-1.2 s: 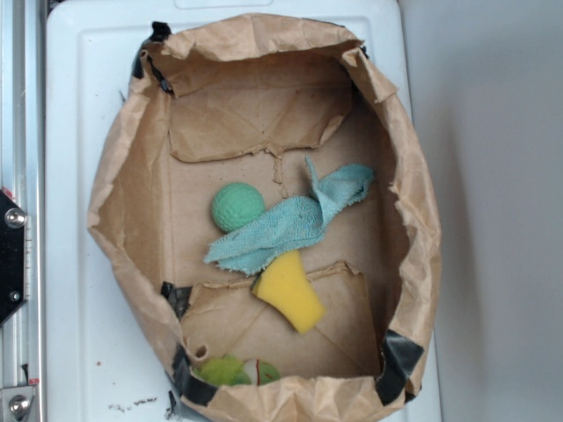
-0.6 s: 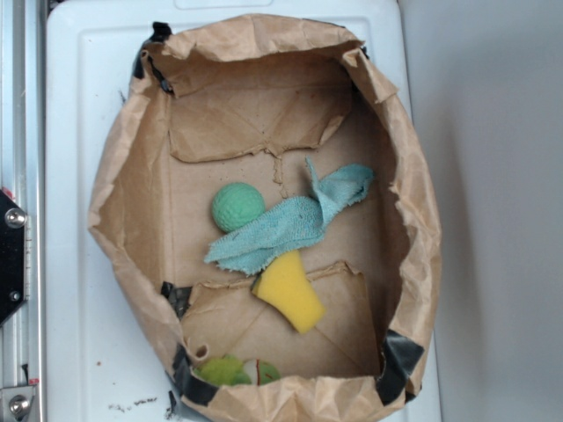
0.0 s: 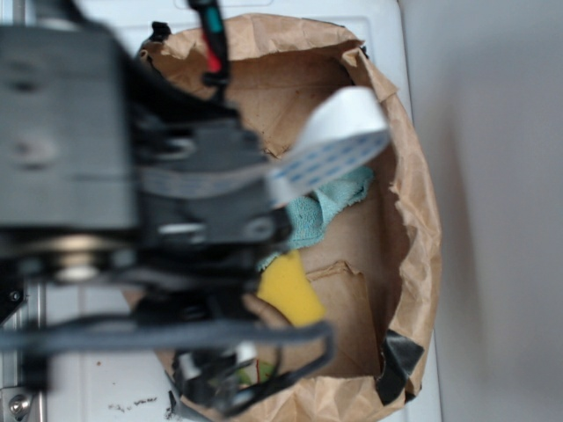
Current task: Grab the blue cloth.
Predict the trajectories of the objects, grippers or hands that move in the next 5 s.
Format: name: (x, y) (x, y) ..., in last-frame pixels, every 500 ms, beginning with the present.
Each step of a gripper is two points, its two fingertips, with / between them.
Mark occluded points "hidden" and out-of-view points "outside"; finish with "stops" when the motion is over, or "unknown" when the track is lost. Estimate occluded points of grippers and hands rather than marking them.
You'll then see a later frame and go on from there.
blue cloth: (289, 221) (289, 221) (289, 221) (289, 221) (289, 221) (289, 221) (289, 221) (289, 221) (286, 222) (278, 224) (265, 222)
black robot gripper: (163, 242)/(242, 224) (248, 215)/(319, 182) (270, 209)/(334, 179) (278, 215)/(338, 186) (282, 220)/(341, 190) (290, 219)/(347, 187) (291, 217)/(347, 185) (299, 216)/(346, 187) (315, 214)/(341, 196) (316, 209)/(336, 197) (308, 203)/(324, 194)

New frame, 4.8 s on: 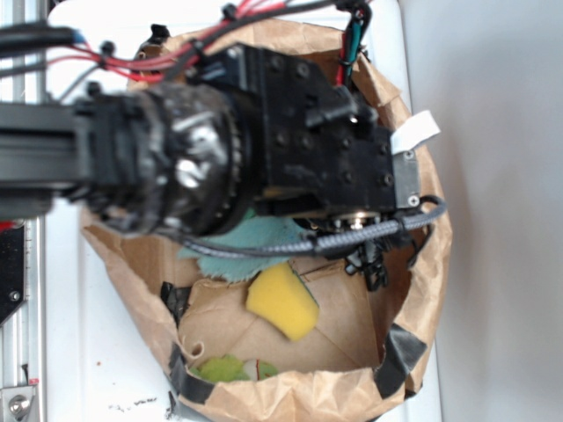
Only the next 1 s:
blue cloth: (274, 226) (251, 215) (229, 205)
yellow sponge: (283, 302) (286, 295) (288, 289)
black robot gripper: (317, 207)/(333, 198) (295, 196)/(311, 188) (273, 186)/(290, 179)

